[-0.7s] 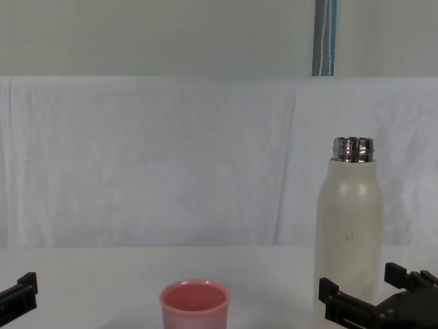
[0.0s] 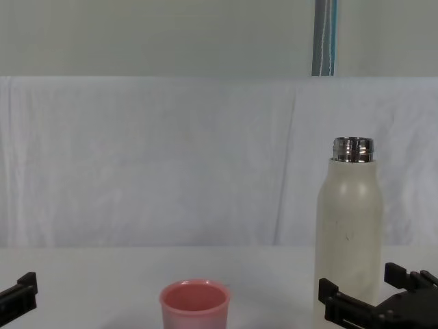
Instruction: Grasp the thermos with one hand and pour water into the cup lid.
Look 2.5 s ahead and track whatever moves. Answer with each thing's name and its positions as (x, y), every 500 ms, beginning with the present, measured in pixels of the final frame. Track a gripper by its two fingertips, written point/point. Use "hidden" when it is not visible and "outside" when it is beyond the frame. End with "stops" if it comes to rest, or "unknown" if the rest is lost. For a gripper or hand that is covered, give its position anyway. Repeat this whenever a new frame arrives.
robot's right gripper: (320, 279)/(383, 267) (317, 280)/(379, 268) (329, 288)/(392, 276) (333, 288)/(396, 277) stops

